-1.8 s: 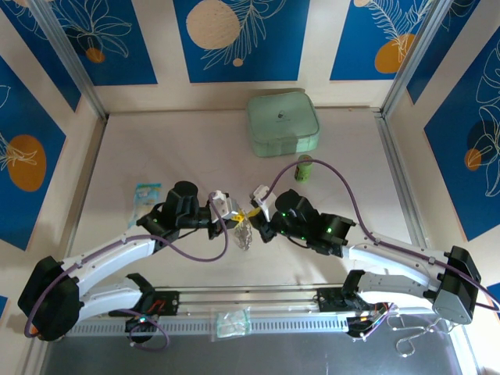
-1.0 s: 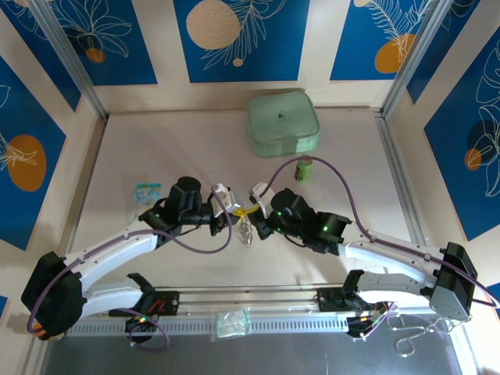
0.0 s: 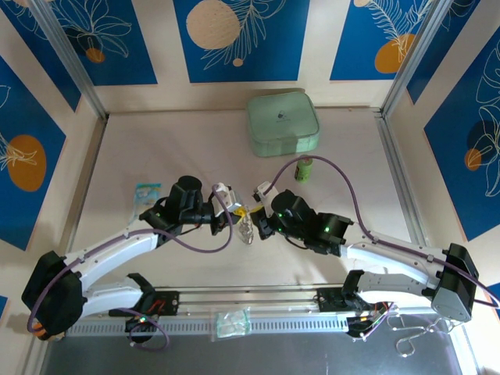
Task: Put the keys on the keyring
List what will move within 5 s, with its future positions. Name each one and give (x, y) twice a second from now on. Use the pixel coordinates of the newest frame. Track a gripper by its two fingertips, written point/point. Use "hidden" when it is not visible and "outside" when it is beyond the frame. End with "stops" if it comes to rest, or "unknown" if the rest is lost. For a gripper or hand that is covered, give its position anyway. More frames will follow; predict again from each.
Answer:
metal keyring holder with small rings: (245, 224) (245, 227) (246, 231) (247, 235) (244, 237) (249, 237) (249, 237) (246, 238) (247, 238) stops
robot's left gripper: (245, 213)/(245, 213) (244, 218)/(244, 218) (246, 225)/(246, 225) (246, 226)/(246, 226) (246, 229)/(246, 229) (247, 229)/(247, 229) (247, 229)/(247, 229) (246, 229)/(246, 229) (245, 220)/(245, 228) (245, 226)/(245, 226) (246, 225)/(246, 225)
robot's right gripper: (254, 211)/(254, 211) (254, 217)/(263, 210) (255, 229)/(258, 220) (252, 227)/(252, 225) (251, 229)/(251, 228) (250, 230)/(252, 226) (252, 231)/(254, 222) (249, 229)/(249, 228) (250, 227)/(250, 226) (248, 228)/(249, 220) (248, 228)/(250, 219)

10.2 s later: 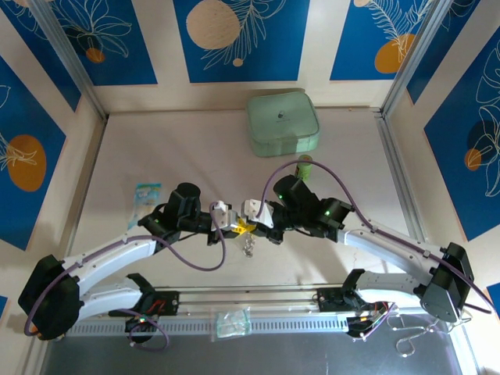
robot's right gripper: (249, 228)/(249, 228) (257, 230)/(258, 221) (253, 227)/(253, 224) (253, 227)/(253, 227) (252, 231)/(253, 224) (249, 228)/(249, 227) (250, 227)/(250, 227) (247, 229)/(247, 227) (254, 232)/(256, 221) (252, 227)/(252, 226) (252, 228)/(252, 227)

